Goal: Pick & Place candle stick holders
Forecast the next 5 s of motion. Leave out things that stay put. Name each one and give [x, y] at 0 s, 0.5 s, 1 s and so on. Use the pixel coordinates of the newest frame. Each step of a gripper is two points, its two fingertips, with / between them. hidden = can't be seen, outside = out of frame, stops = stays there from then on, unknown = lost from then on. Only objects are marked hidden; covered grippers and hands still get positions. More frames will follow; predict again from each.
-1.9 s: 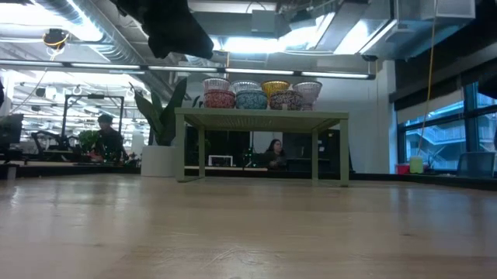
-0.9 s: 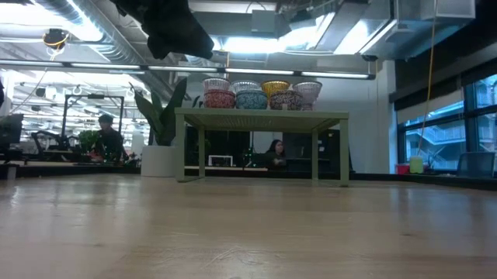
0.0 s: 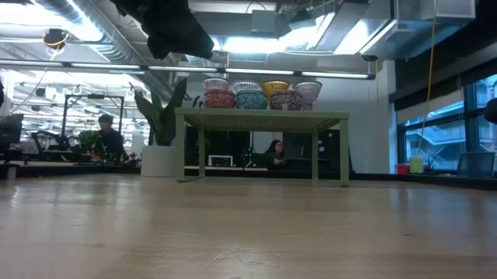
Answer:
blue speckled mug: hidden hidden hidden hidden [435, 132] [379, 88] [346, 81] [329, 91] [320, 94] stops
robot's right gripper: outside outside outside outside [444, 122]/[404, 124] [391, 75]/[364, 75] [348, 82]/[338, 77] [325, 91]/[323, 86] [316, 94]/[319, 94] stops

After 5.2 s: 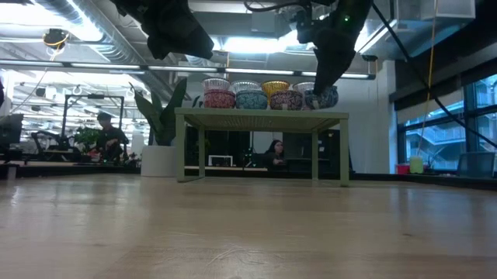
robot's left gripper: [211, 55]/[212, 48] [211, 55]/[212, 48] [211, 55]/[212, 48] [212, 49]/[217, 35] [201, 36]/[204, 19] [204, 39]/[203, 25] stops
robot's right gripper: [316, 94]/[320, 95] [316, 100]/[319, 101] [316, 101]/[318, 101] [315, 101]/[317, 101] [316, 102]/[317, 101] [316, 102]/[317, 102] [316, 102]/[317, 102] [316, 101]/[317, 101] [317, 102]/[318, 101] [318, 91]/[320, 92] [322, 81]/[324, 83]

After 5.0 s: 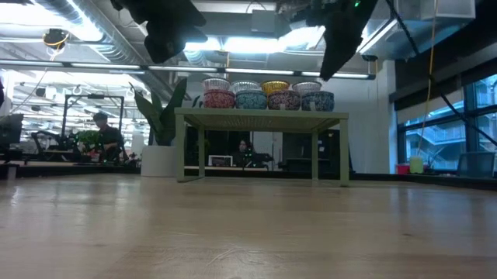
robot's left gripper: [204, 39]/[203, 25] [204, 39]/[203, 25] [204, 39]/[203, 25] [209, 29]/[207, 17] outside outside outside [105, 1]/outside [108, 9]/[96, 0] [106, 17]/[93, 9] [108, 27]/[95, 19]
robot's right gripper: [322, 81]/[324, 83] [359, 1]/[348, 23] outside/[358, 13] outside/[370, 19] outside/[385, 17] [422, 3]/[394, 29] [427, 19]/[398, 42] [420, 34]/[394, 56] [407, 50]/[385, 70] stops

